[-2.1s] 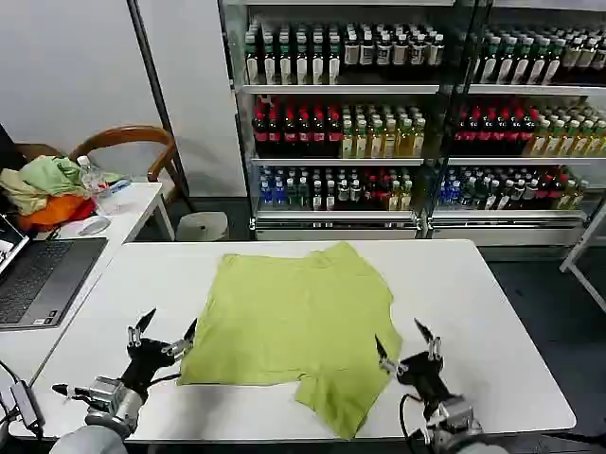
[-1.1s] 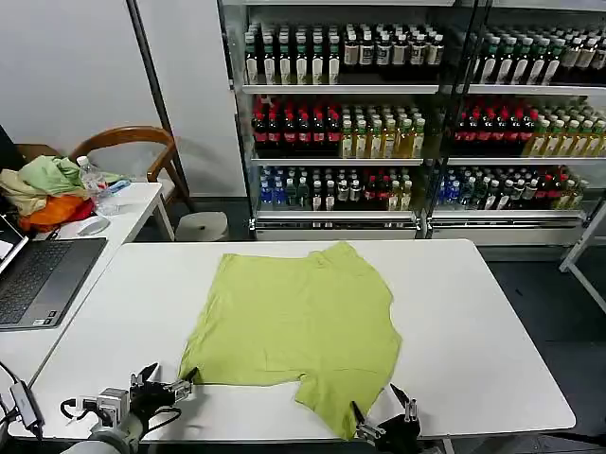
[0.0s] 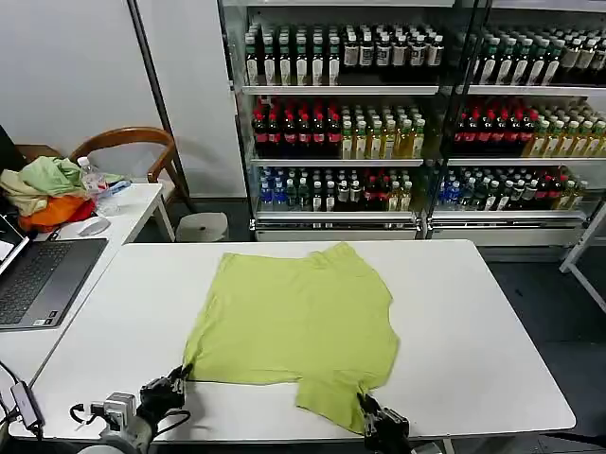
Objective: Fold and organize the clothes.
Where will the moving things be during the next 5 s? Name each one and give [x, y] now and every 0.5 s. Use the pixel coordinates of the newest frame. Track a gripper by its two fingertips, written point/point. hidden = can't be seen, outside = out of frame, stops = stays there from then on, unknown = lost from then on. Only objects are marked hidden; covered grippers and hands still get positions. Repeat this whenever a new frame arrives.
lime green t-shirt: [300, 324] [300, 325] [299, 332] [295, 342] [296, 333] [297, 322] [296, 313] stops
robot's left gripper: [190, 371]/[192, 371] [190, 370]/[192, 370] [185, 377]/[186, 377] [176, 387]/[178, 387] [181, 362]/[183, 362] [192, 331]/[194, 331] [200, 318]/[201, 318] [189, 314]/[217, 317] [178, 311]/[207, 313] [182, 330]/[212, 332] [197, 339]/[199, 339]
robot's right gripper: [359, 398]/[359, 398] [361, 393]/[361, 393] [364, 409]/[364, 409] [364, 406]/[364, 406] [367, 371]/[367, 371] [366, 333]/[366, 333] [366, 318]/[366, 318] [347, 320]/[375, 311] [360, 320]/[389, 312] [378, 341]/[384, 339] [379, 352]/[379, 352]

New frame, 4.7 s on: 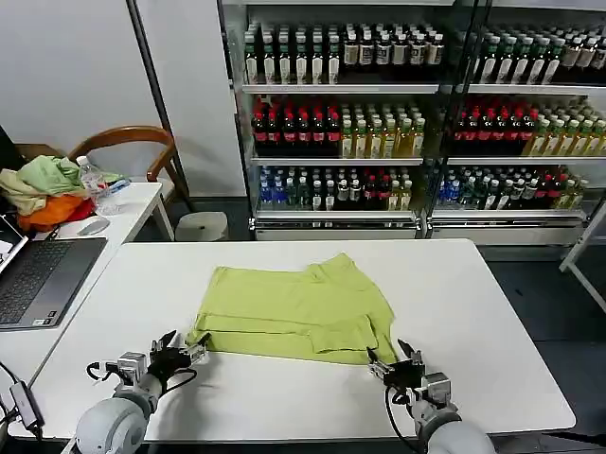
lime green t-shirt: [296, 313] [296, 317] [295, 325] [294, 345] [294, 352] stops
robot's left gripper: [194, 334]/[196, 334] [200, 342]/[201, 342] [197, 359]/[198, 360] [187, 386]/[200, 389] [171, 371]/[205, 382] [179, 336]/[211, 344] [192, 311]/[221, 317] [191, 299]/[219, 305] [190, 301]/[216, 307] [205, 306]/[207, 307] [208, 307]/[210, 307]
robot's right gripper: [381, 348]/[381, 348] [381, 351]/[381, 351] [386, 368]/[386, 368] [376, 394]/[404, 383] [381, 390]/[415, 377] [378, 329]/[410, 319] [347, 286]/[376, 278] [326, 278]/[351, 272] [320, 281]/[345, 276] [332, 285]/[332, 285] [332, 284]/[332, 284]

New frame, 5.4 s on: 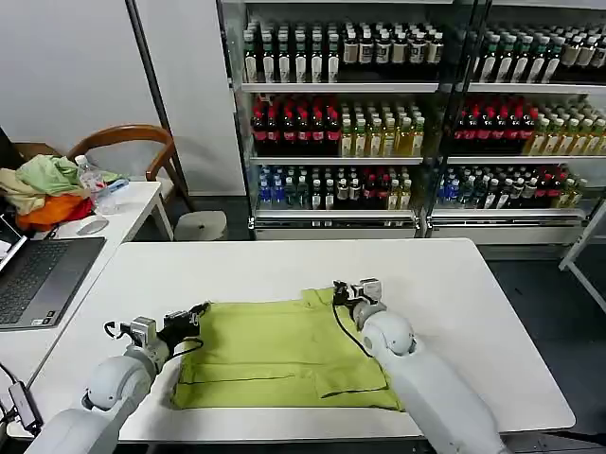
lime green t-shirt: [294, 353] [292, 357] [290, 362] [289, 366] [289, 369] stops
robot's left gripper: [208, 305]/[209, 306] [208, 313]/[210, 314] [205, 321]/[206, 321] [203, 329]/[205, 329] [200, 334]/[202, 335] [198, 340]/[199, 340] [185, 347]/[208, 354] [179, 343]/[209, 353] [175, 347]/[208, 349] [186, 357]/[189, 357] [196, 363]/[198, 363]
robot's right gripper: [336, 282]/[336, 282] [348, 289]/[348, 289] [358, 306]/[358, 306] [360, 318]/[360, 318] [362, 325]/[362, 325] [358, 335]/[358, 335] [358, 341]/[358, 341] [352, 349]/[384, 338] [362, 334]/[395, 322] [365, 330]/[399, 317] [369, 327]/[404, 315]

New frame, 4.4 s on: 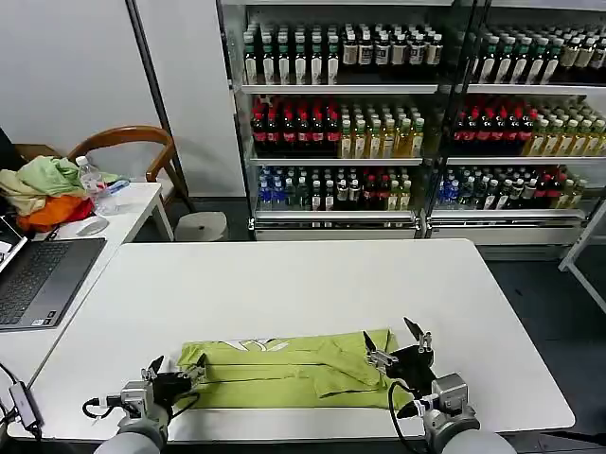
lime green t-shirt: [289, 373] [288, 373] [288, 373] [244, 367] [203, 358] [232, 360] [239, 363] stops
robot's left gripper: [170, 356]/[204, 354] [195, 363]/[197, 362] [194, 359]/[196, 359] [150, 337]/[151, 337] [110, 315]/[112, 315] [203, 314]/[205, 314] [255, 331]/[257, 332] [260, 324]/[293, 338] [218, 313]/[252, 321] [183, 338]/[214, 338] [196, 346]/[198, 346]
robot's right gripper: [365, 330]/[399, 318] [369, 328]/[403, 315] [372, 324]/[407, 312] [374, 319]/[409, 307] [379, 313]/[414, 300] [388, 311]/[424, 298] [392, 312]/[428, 299] [390, 312]/[426, 300] [386, 311]/[422, 299] stops

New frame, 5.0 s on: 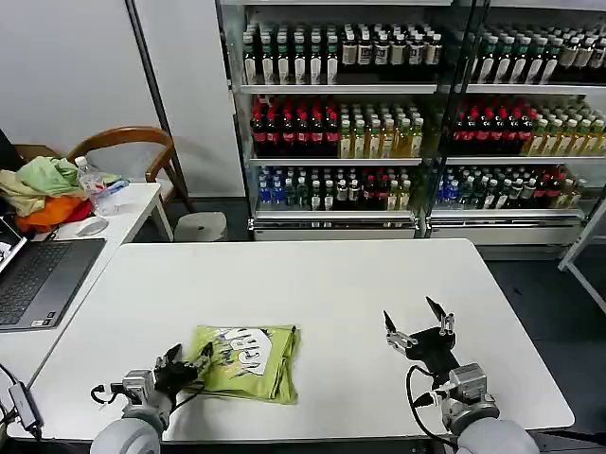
lime green t-shirt: [241, 364] [221, 359] [201, 354] [201, 350] [213, 346] [226, 343] [192, 330] [126, 310] [146, 328] [205, 322] [241, 337]
robot's left gripper: [196, 346]/[198, 346] [203, 350]/[204, 350] [190, 337]/[192, 337] [99, 309]/[101, 309] [156, 313]/[158, 313] [247, 320]/[249, 320] [243, 302]/[244, 302] [126, 283]/[128, 284] [140, 293]/[142, 294] [206, 289]/[240, 300] [239, 274]/[275, 281]

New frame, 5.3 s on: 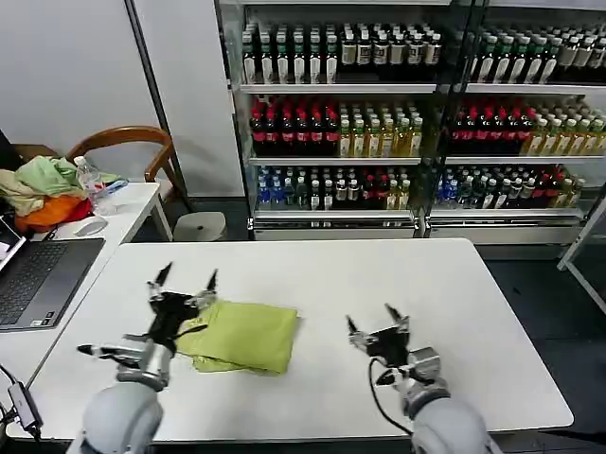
lime green t-shirt: [241, 337] [241, 337] [241, 337] [239, 336] [242, 333] [278, 320] [309, 310] [313, 310] stops
robot's left gripper: [190, 264]/[227, 270] [137, 271]/[177, 275] [126, 276]/[166, 281] [124, 280]/[163, 284] [122, 280]/[162, 285] [126, 281]/[165, 285] [135, 281]/[173, 286] [138, 284]/[176, 289] [142, 285]/[180, 289] [151, 278]/[189, 284] [163, 264]/[200, 271]
robot's right gripper: [355, 311]/[388, 300] [284, 334]/[314, 326] [268, 344]/[289, 341] [275, 344]/[275, 344] [278, 336]/[278, 336] [310, 316]/[310, 316] [344, 303]/[344, 303] [348, 303]/[348, 303] [345, 305]/[370, 294] [373, 291]/[400, 281] [402, 264]/[432, 255]

